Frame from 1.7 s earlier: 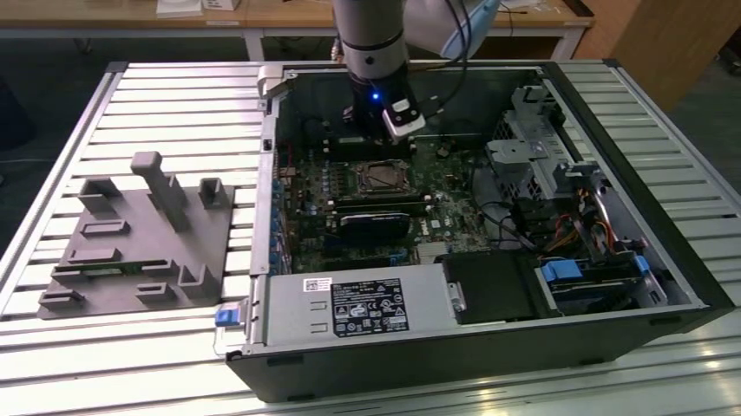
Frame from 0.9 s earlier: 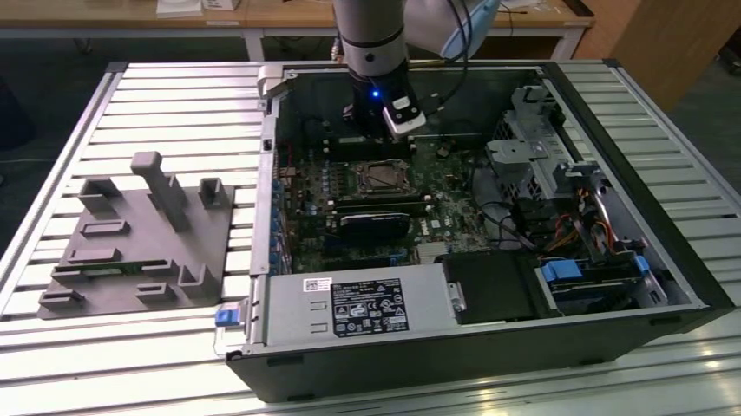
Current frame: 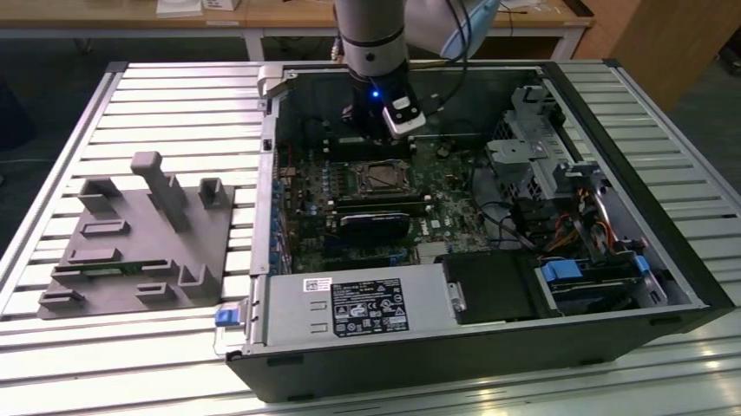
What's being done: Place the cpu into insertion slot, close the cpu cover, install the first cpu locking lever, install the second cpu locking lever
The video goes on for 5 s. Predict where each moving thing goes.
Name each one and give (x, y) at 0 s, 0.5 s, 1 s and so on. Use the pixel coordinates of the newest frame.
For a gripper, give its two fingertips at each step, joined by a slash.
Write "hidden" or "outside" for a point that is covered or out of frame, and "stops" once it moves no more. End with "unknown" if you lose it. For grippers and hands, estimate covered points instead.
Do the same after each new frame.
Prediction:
gripper: (388, 158)/(388, 158) (386, 161)/(386, 161) (384, 164)/(384, 164) (384, 169)/(384, 168) stops

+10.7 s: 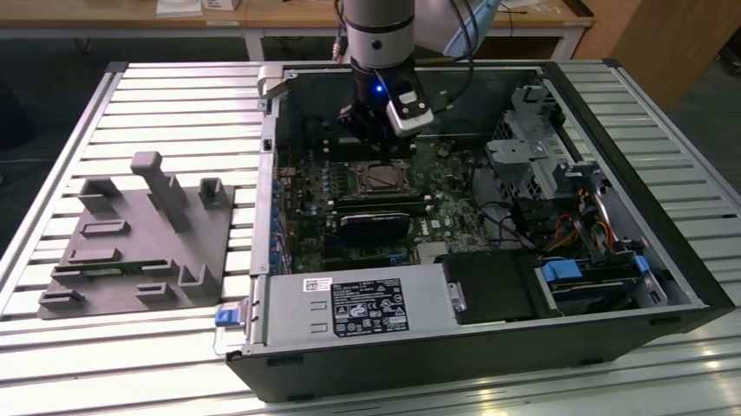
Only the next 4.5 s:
gripper: (386, 167)/(386, 167) (387, 168)/(386, 168) (387, 170)/(386, 170) (387, 171)/(387, 171) (387, 172)/(387, 172) (388, 173)/(387, 173) (388, 174)/(388, 174) (390, 178)/(389, 178) (391, 183)/(390, 183) (391, 187)/(391, 187)

